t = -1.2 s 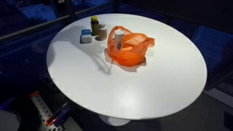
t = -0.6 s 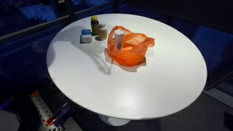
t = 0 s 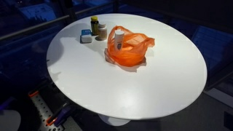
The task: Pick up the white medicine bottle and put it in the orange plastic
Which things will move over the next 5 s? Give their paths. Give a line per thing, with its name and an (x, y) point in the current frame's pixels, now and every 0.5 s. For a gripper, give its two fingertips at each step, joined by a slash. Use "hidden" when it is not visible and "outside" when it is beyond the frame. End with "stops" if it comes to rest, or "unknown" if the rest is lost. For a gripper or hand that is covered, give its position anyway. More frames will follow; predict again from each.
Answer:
gripper: (70, 9)/(56, 3) (83, 5)/(69, 1) (95, 9)/(83, 4) (104, 14)/(94, 8) (104, 15)/(94, 9) (110, 20)/(100, 14) (112, 23)/(103, 17) (110, 25)/(102, 20) (109, 27)/(100, 21) (105, 28)/(98, 23) (106, 24)/(102, 22)

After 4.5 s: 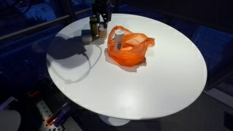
white medicine bottle: (103, 31) (105, 28) (116, 20) (128, 12) (133, 16) (131, 28) (128, 37) (128, 42) (131, 44) (129, 44) (128, 45)
gripper: (105, 28)/(99, 23) (106, 24)/(102, 21) (115, 10)/(111, 7) (131, 1)/outside (137, 9)/(132, 5) (133, 24)/(129, 20) (131, 32)/(127, 28) (132, 38)/(128, 34) (131, 40)/(126, 34) (134, 29)/(124, 20) (122, 14)/(111, 6)

